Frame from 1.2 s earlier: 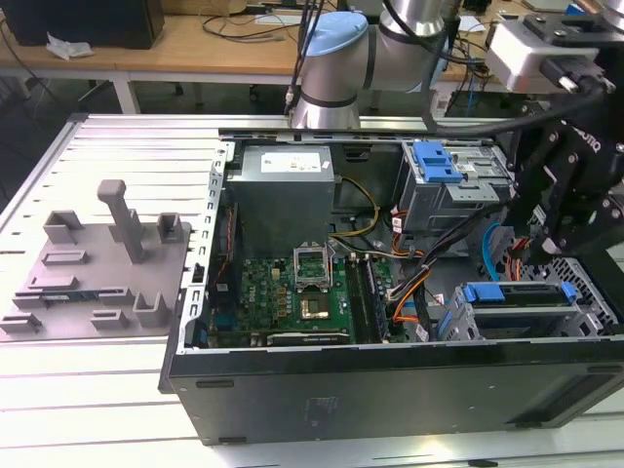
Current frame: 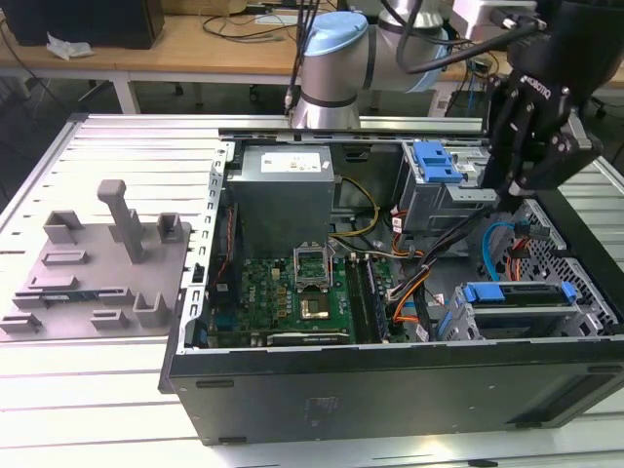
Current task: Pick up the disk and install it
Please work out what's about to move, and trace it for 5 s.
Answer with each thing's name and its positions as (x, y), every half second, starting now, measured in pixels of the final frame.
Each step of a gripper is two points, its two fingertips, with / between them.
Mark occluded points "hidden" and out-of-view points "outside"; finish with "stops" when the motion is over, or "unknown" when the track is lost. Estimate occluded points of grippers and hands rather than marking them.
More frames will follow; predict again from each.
gripper: (491, 182)/(506, 203) (501, 179)/(516, 198) (528, 182)/(545, 200) (539, 186)/(558, 202) (538, 188)/(553, 204) (536, 189)/(549, 206) (539, 187)/(552, 202) (548, 184)/(562, 198) stops

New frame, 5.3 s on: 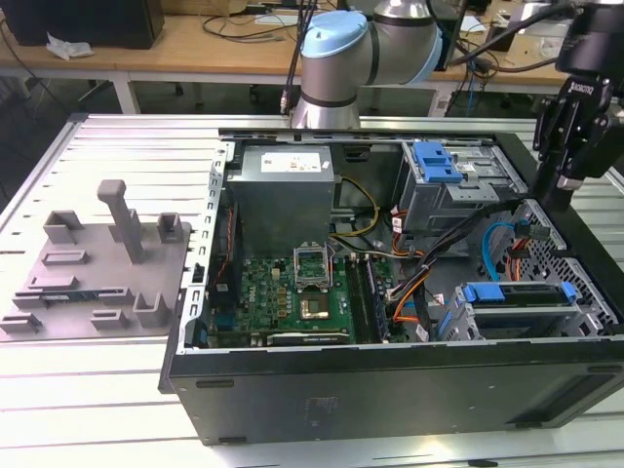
gripper: (543, 192)/(556, 203) (538, 200)/(551, 211) (539, 204)/(551, 215) (540, 209)/(549, 218) (539, 214)/(548, 223) (536, 219)/(545, 227) (535, 221)/(543, 230) (538, 226)/(541, 229) stops

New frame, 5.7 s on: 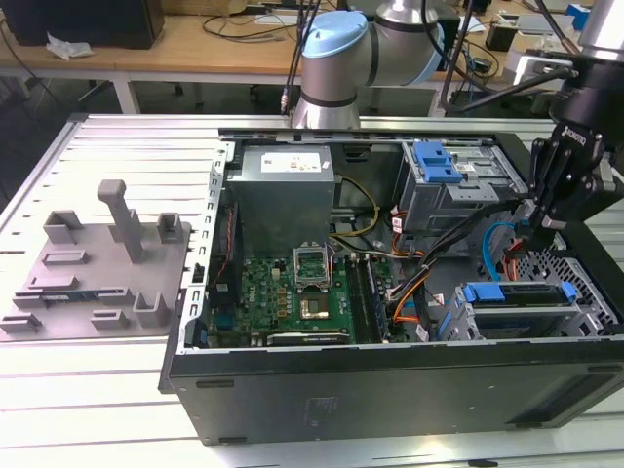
black SATA power connector: (533, 244) (533, 245) (534, 246) (534, 248) (535, 249) (537, 249) (539, 250) (540, 253) (541, 256) (541, 259) (542, 262)
gripper: (538, 234)/(541, 238) (538, 235)/(541, 238) (539, 236)/(542, 240) (539, 239)/(541, 242) (539, 239)/(542, 243) (542, 237)/(545, 241) (546, 239)/(549, 243) (547, 241)/(551, 245) (548, 243)/(551, 247) (547, 246)/(550, 251) (547, 251)/(550, 256)

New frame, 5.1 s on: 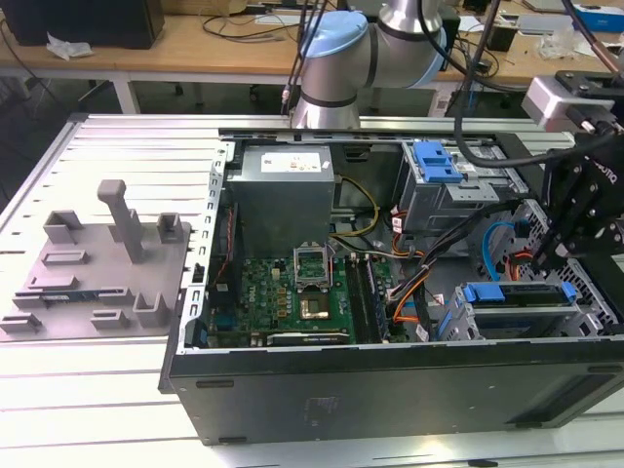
black SATA power connector: (542, 262) (545, 269) stops
gripper: (548, 252)/(551, 257) (552, 260)/(555, 266) stops

